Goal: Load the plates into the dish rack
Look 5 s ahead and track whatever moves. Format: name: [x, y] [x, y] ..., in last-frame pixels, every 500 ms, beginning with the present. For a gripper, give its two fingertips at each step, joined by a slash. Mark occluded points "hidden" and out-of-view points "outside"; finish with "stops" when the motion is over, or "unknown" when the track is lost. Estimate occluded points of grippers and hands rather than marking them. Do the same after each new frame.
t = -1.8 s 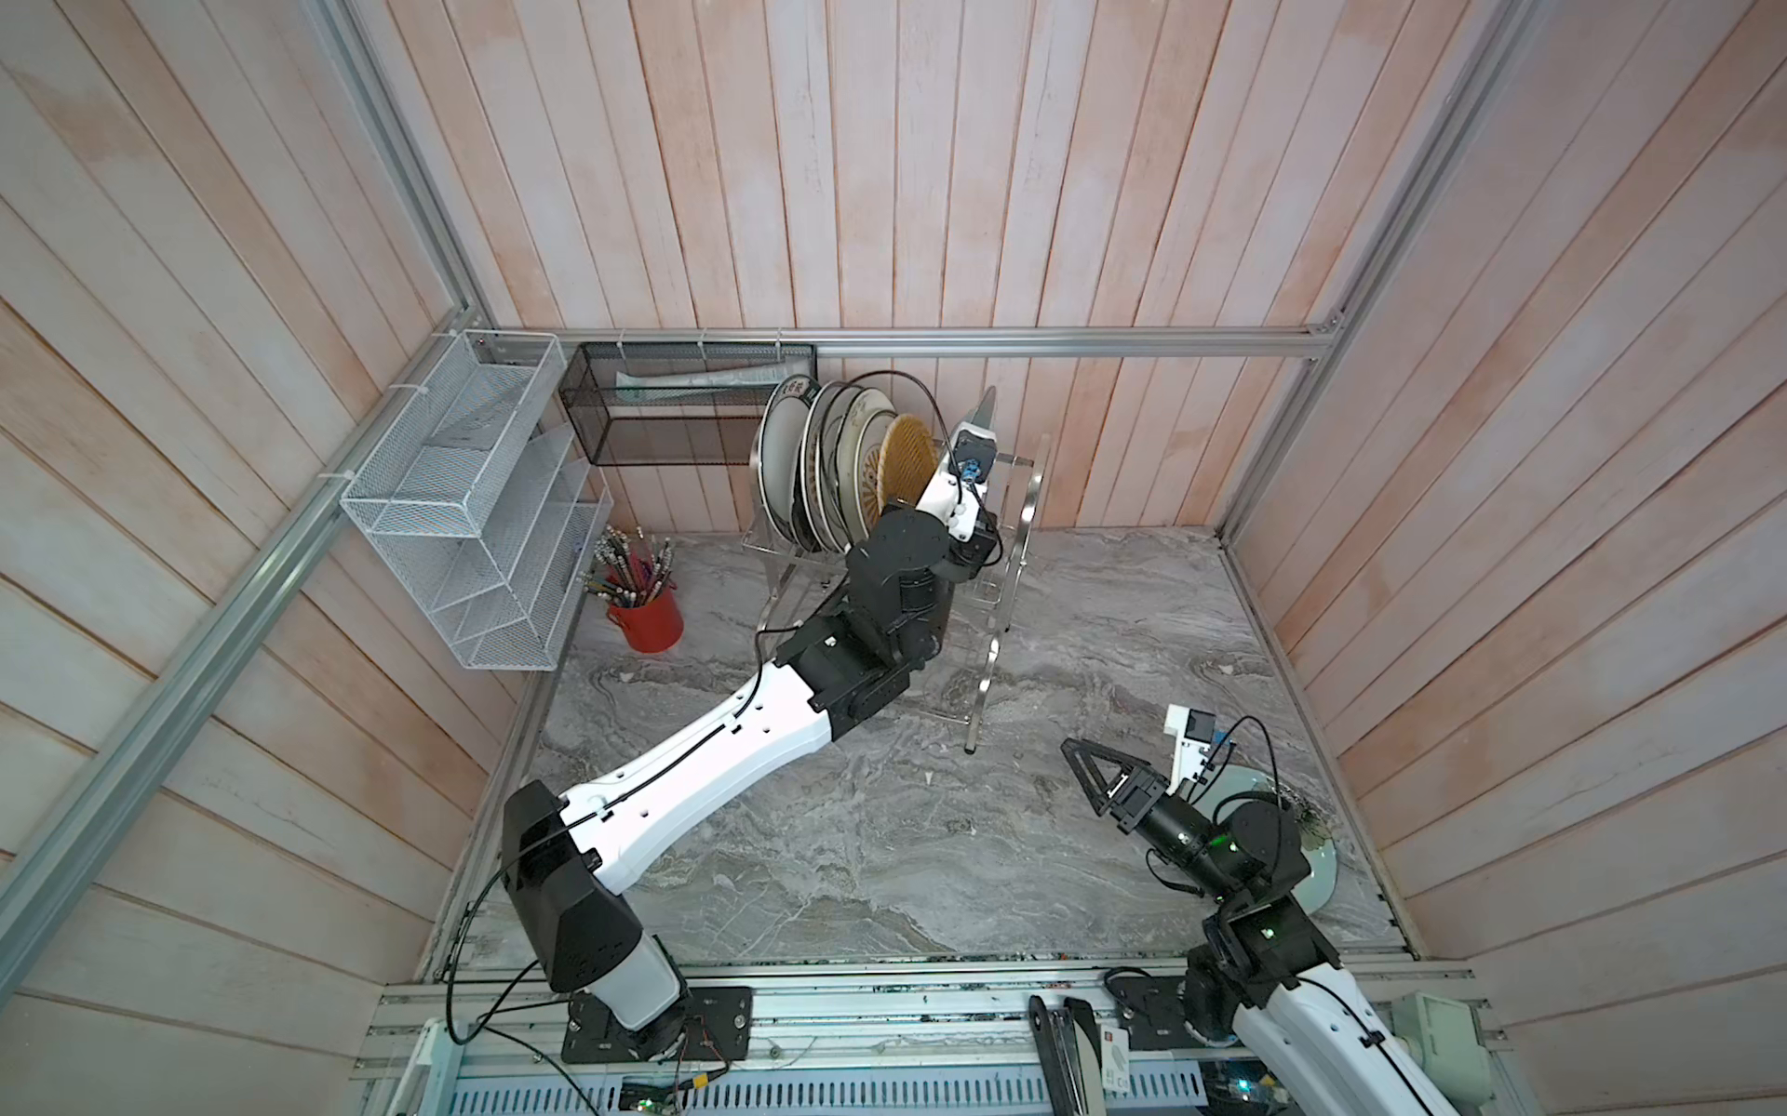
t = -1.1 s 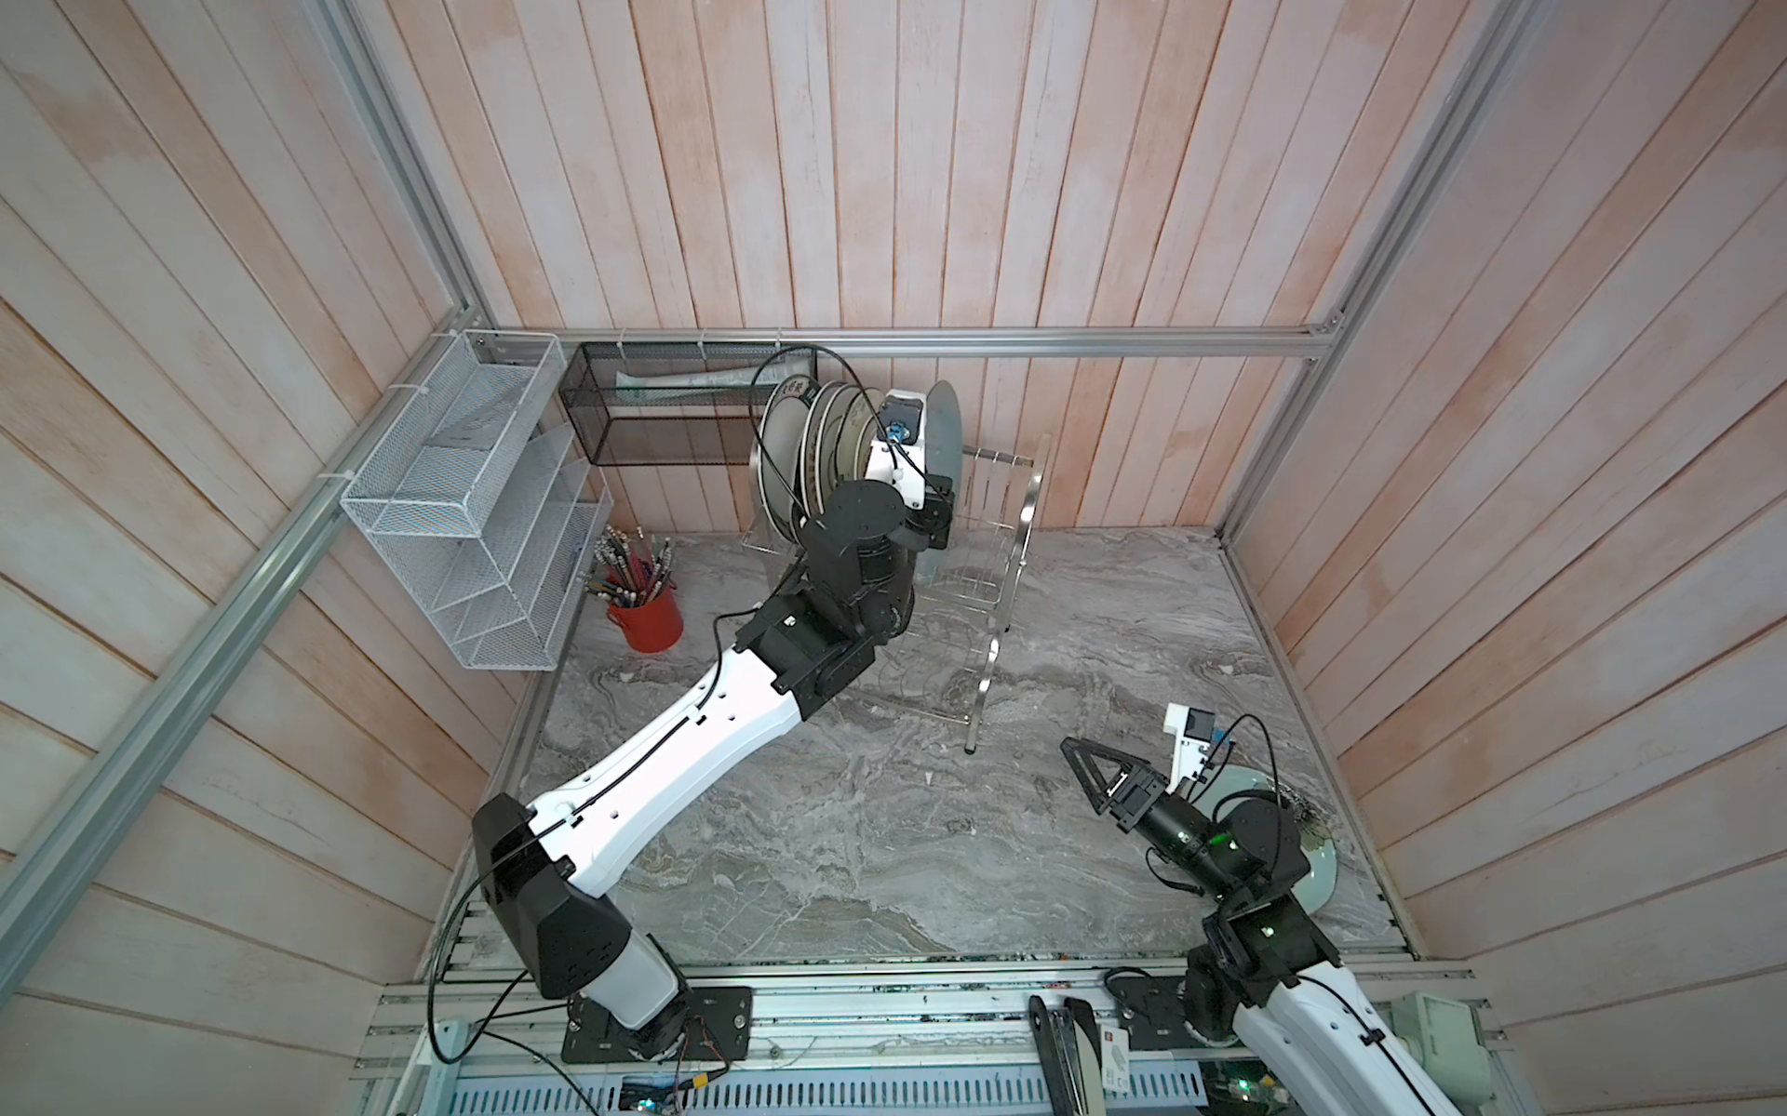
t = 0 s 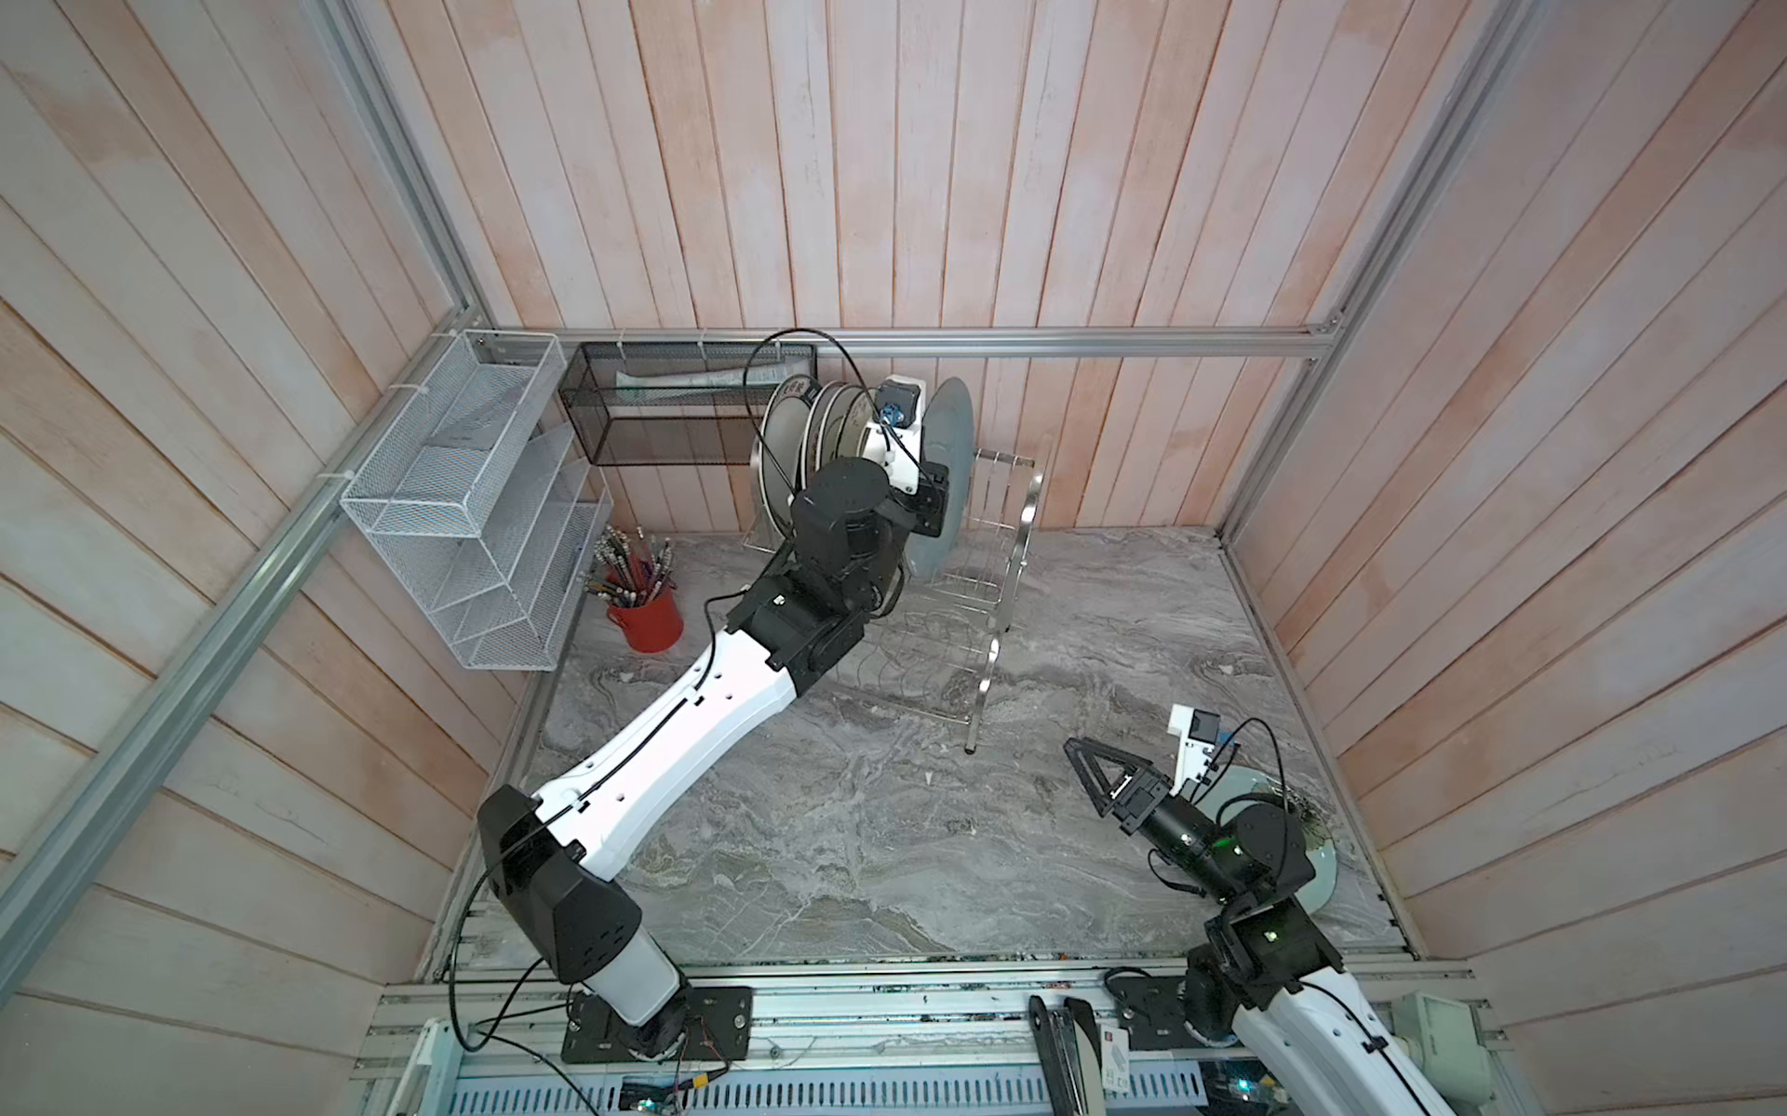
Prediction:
mint green flower plate: [1262, 843] [1262, 843] [1262, 843] [1262, 843] [1262, 843] [1254, 843] [1254, 843] [1254, 843] [1248, 826] [1192, 772] [1155, 763]
robot's left gripper: [917, 430]/[921, 431] [904, 430]/[915, 432] [894, 428]/[922, 433] [880, 418]/[928, 427] [812, 434]/[904, 443] [763, 637]/[829, 655] [781, 727]/[843, 744] [782, 731]/[844, 753] [773, 732]/[836, 755] stops
robot's right gripper: [1069, 742]/[1082, 742] [1069, 742]/[1082, 742] [1069, 742]/[1082, 742] [1069, 741]/[1082, 742] [1077, 714]/[1103, 725] [1185, 687]/[1233, 741] [1231, 729]/[1274, 794] [1203, 736]/[1240, 798] [1172, 716]/[1205, 774] [1095, 707]/[1127, 758] [1087, 676]/[1123, 722]

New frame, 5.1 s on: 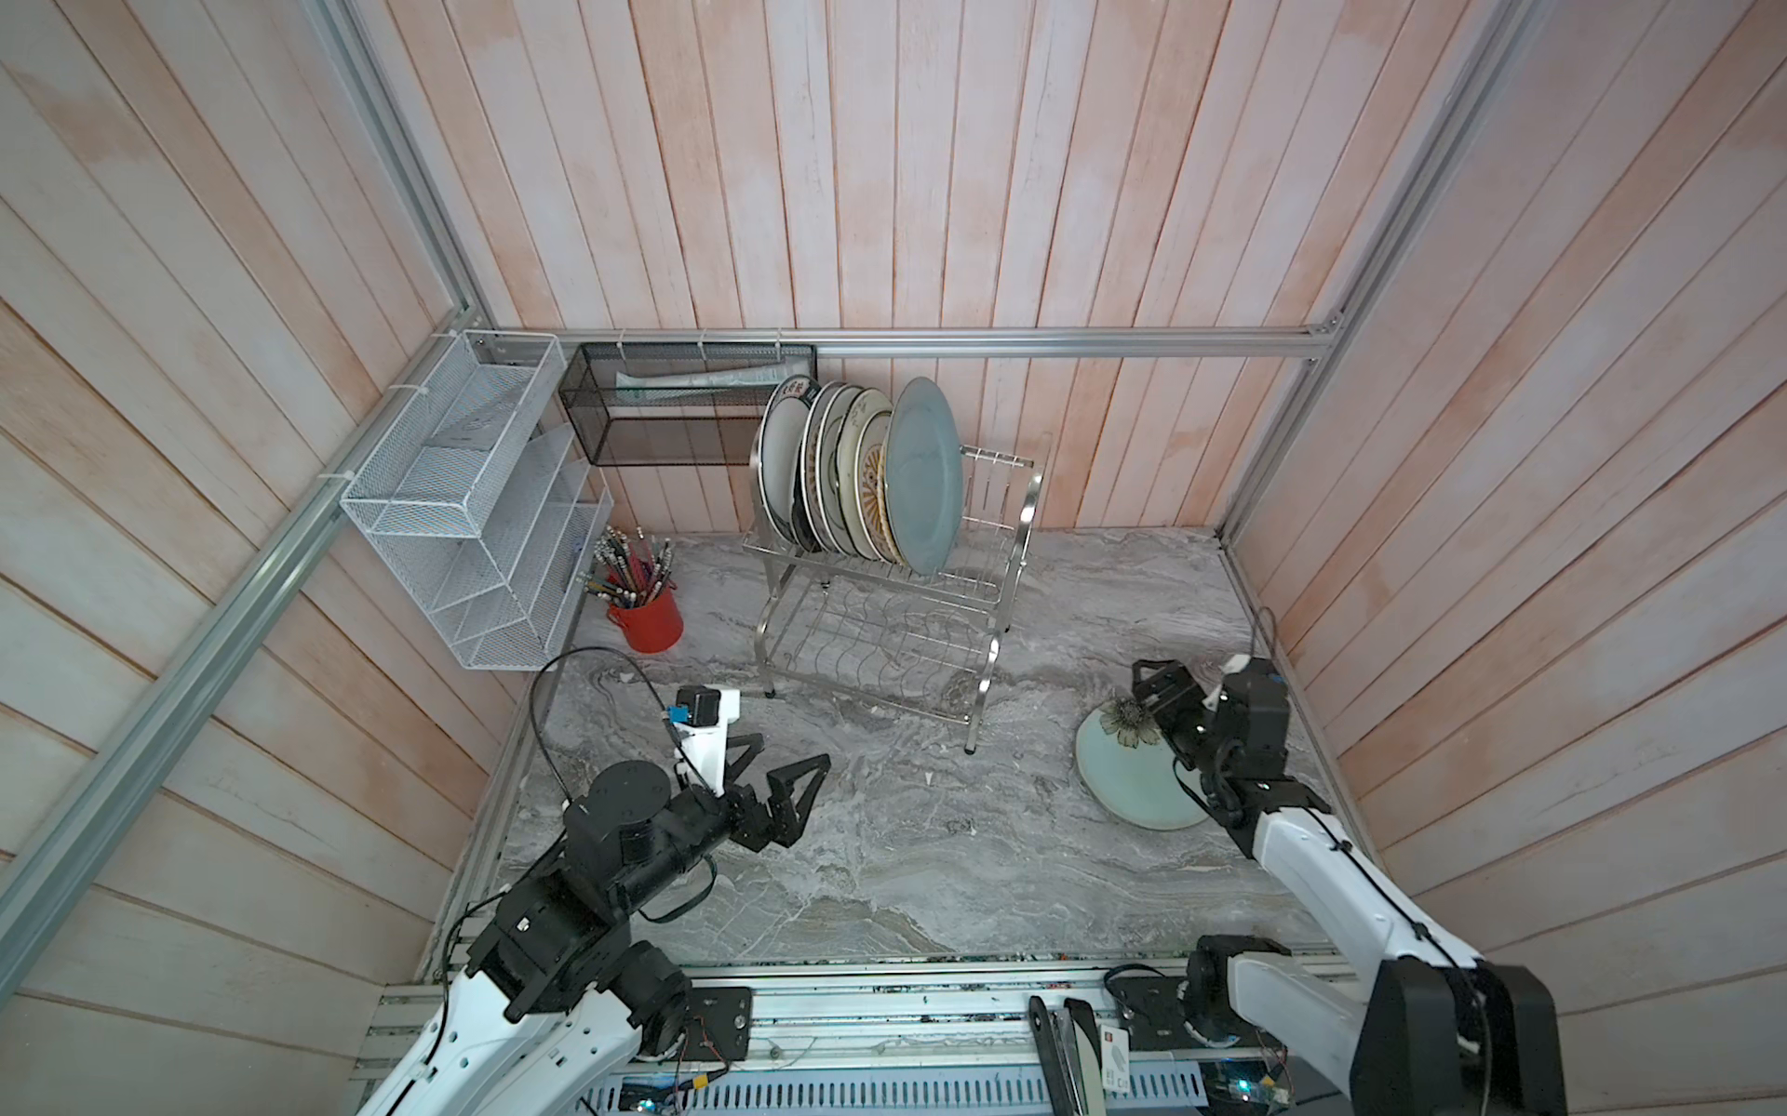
mint green flower plate: [1148, 762] [1148, 762] [1131, 753] [1096, 734] [1085, 723] [1088, 715] [1076, 713] [1020, 739] [977, 764] [969, 757] [925, 782]
robot's left gripper: [765, 739]/[828, 761] [765, 740]/[828, 762] [764, 741]/[827, 763] [762, 740]/[825, 763] [761, 740]/[823, 764] [759, 741]/[821, 764] [767, 743]/[826, 759] [842, 754]/[888, 761] [885, 756]/[923, 750] [905, 741]/[913, 739] [861, 768]/[863, 767]
robot's right gripper: [1134, 666]/[1168, 714] [1217, 736]/[1237, 793] [1167, 745]/[1182, 785] [1124, 751]/[1133, 780] [1116, 762]/[1117, 769] [1120, 766]/[1121, 770] [1123, 757]/[1124, 761] [1071, 770]/[1073, 773] [1031, 788]/[1033, 791] [1027, 780]/[1029, 782] [1021, 742]/[1038, 761]

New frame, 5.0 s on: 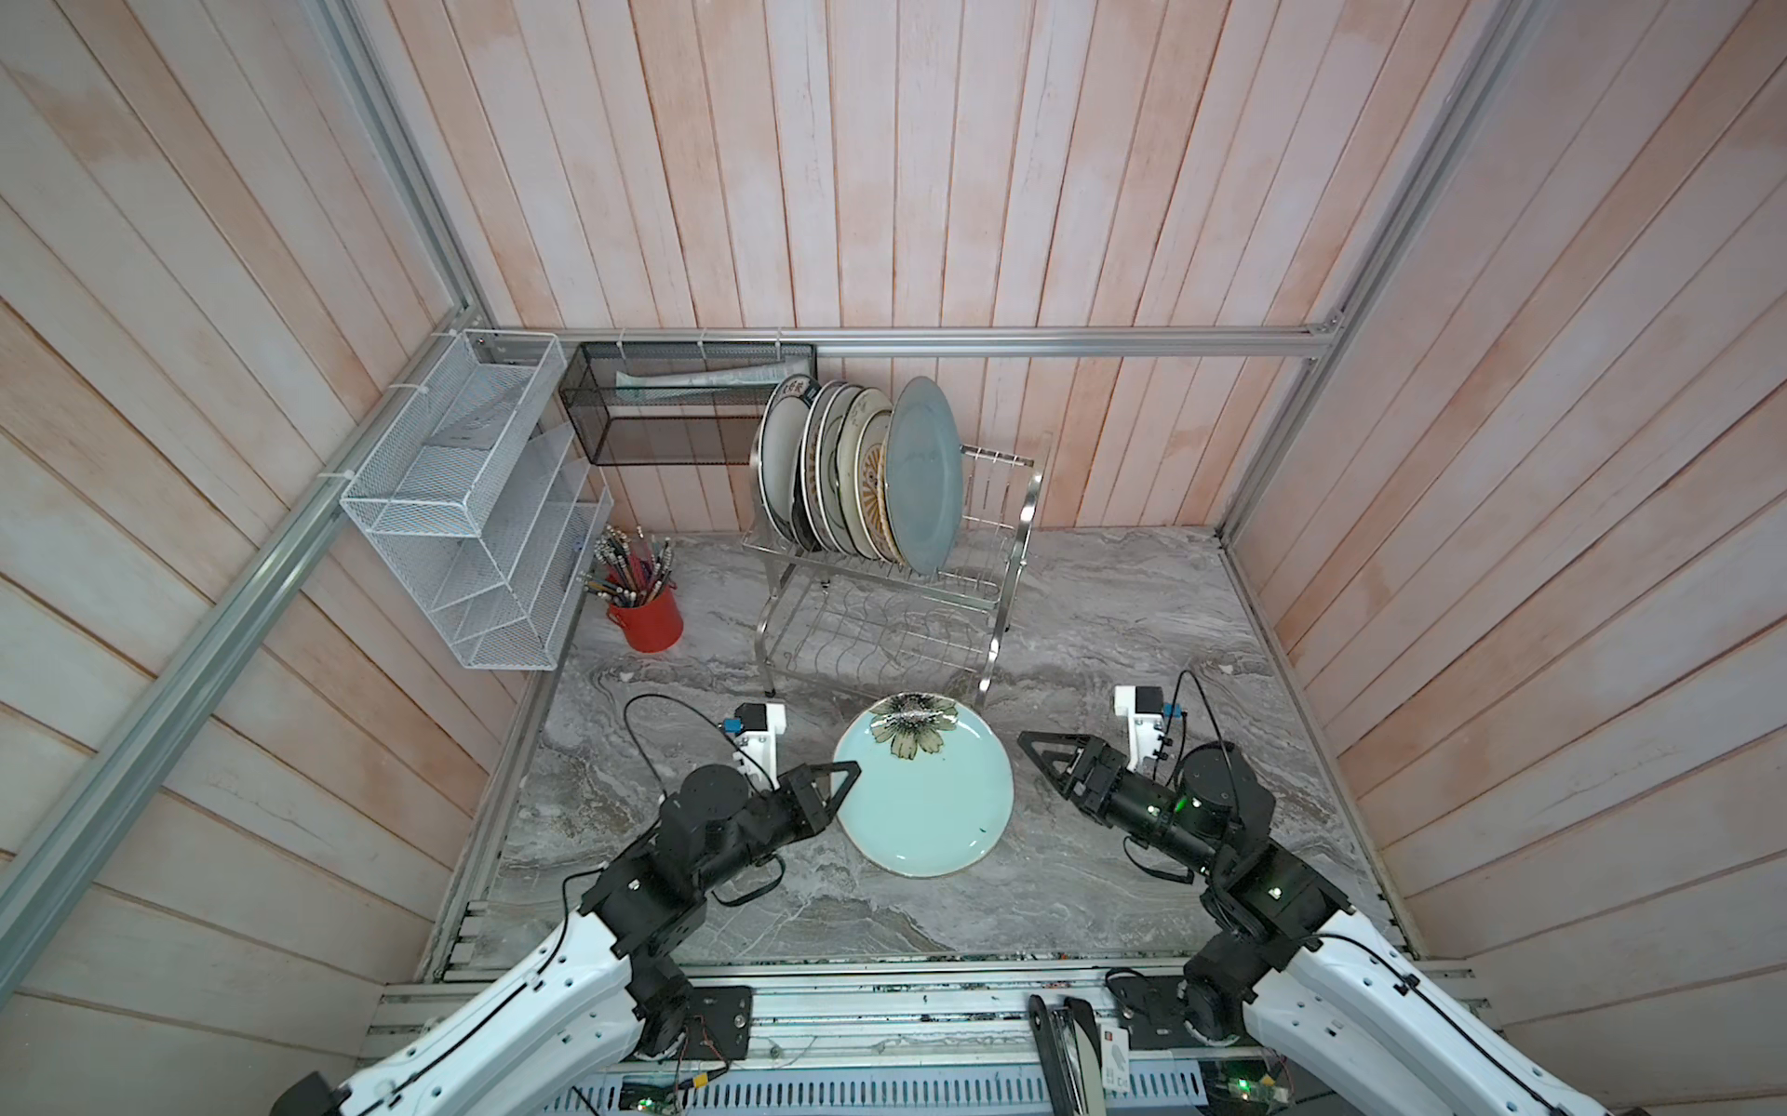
mint green flower plate: [921, 784] [846, 725] [902, 536] [980, 470] [983, 428] [977, 472] [974, 483] [971, 487] stops
robot's left gripper: [856, 769]/[858, 768] [765, 710]/[768, 711] [819, 497]/[824, 498] [925, 433]/[930, 434] [938, 392]/[943, 394] [954, 425]/[958, 426] [966, 444]/[971, 445] [965, 448]/[969, 449] [951, 460]/[955, 462] [943, 459]/[960, 465] [931, 450]/[969, 464]

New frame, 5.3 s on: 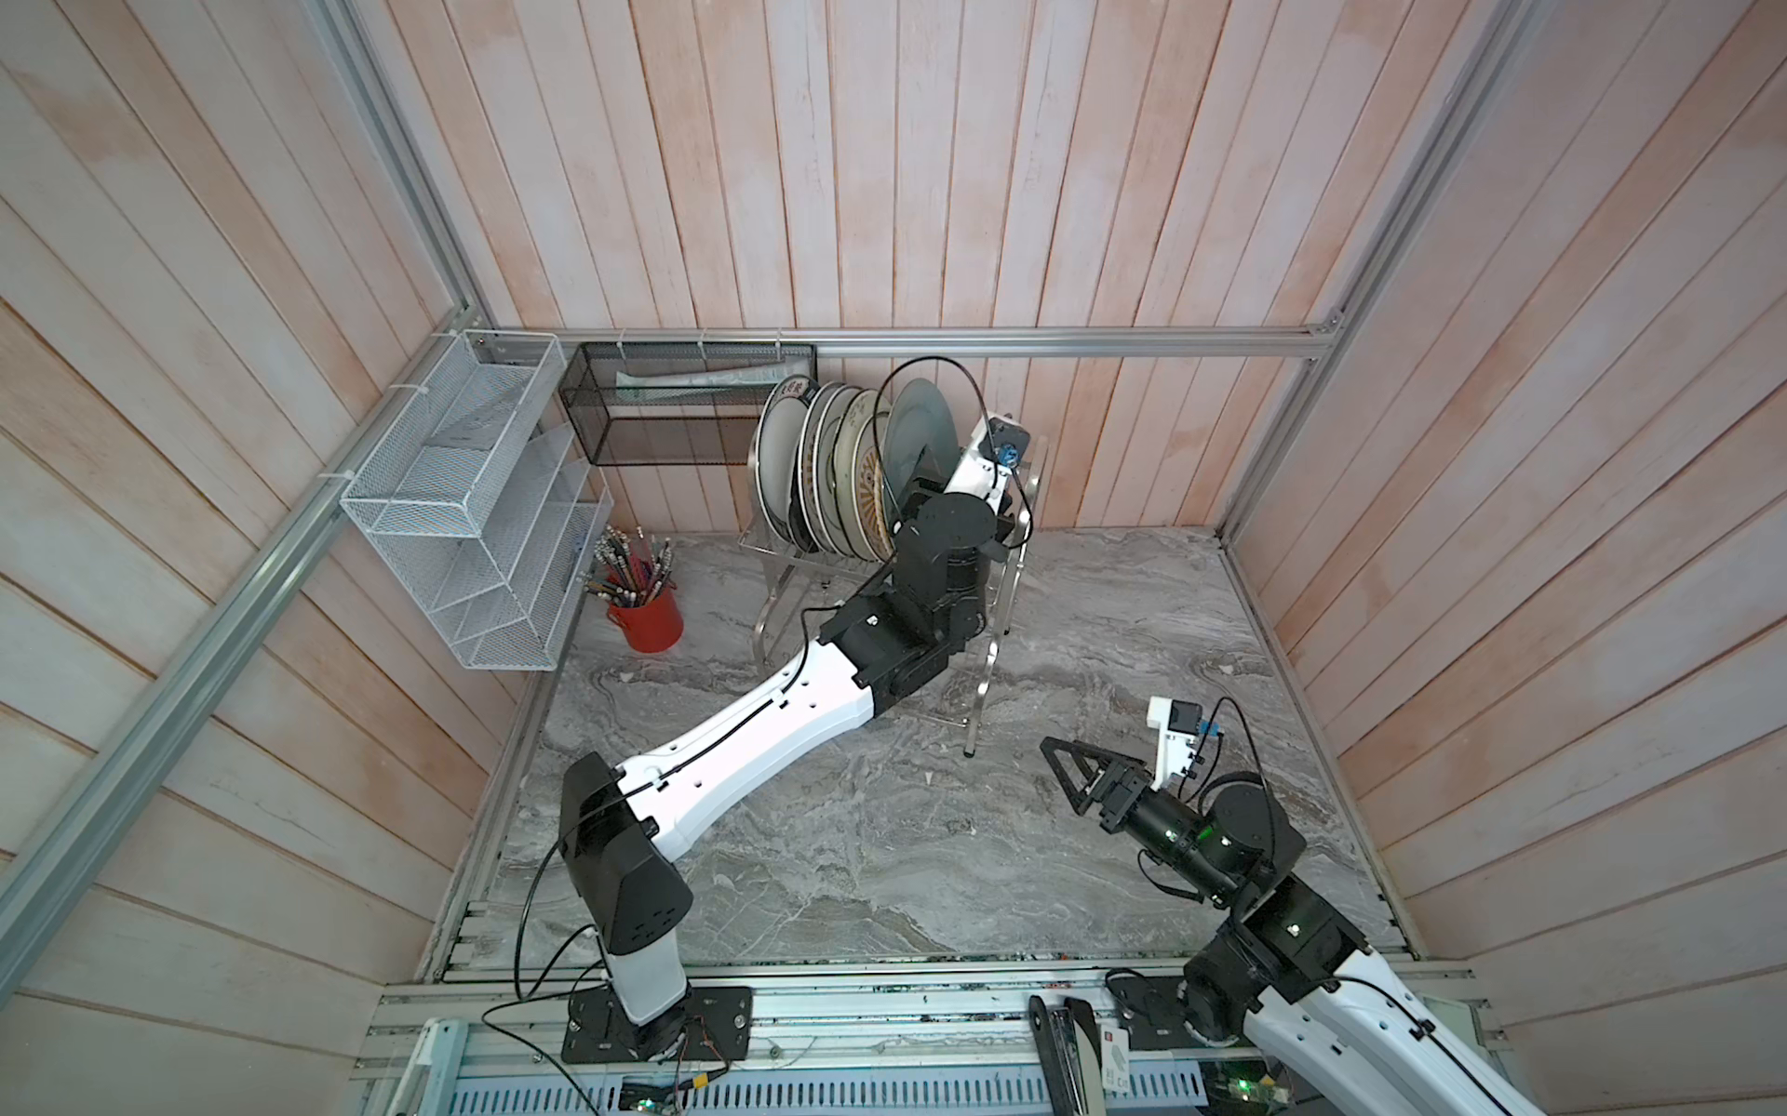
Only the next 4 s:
robot's left gripper: [925, 448]/[972, 464] [942, 454]/[958, 459] [928, 438]/[941, 442] [897, 436]/[980, 461] [778, 536]/[870, 554] [623, 741]/[698, 709] [600, 749]/[669, 714] [615, 701]/[684, 678] [637, 681]/[706, 668]
robot's right gripper: [1045, 741]/[1071, 746] [1045, 741]/[1071, 746] [1045, 741]/[1072, 745] [1044, 740]/[1072, 745] [1057, 682]/[1105, 687] [1145, 679]/[1206, 703] [1152, 681]/[1222, 697] [1151, 672]/[1221, 685] [1143, 674]/[1213, 684]

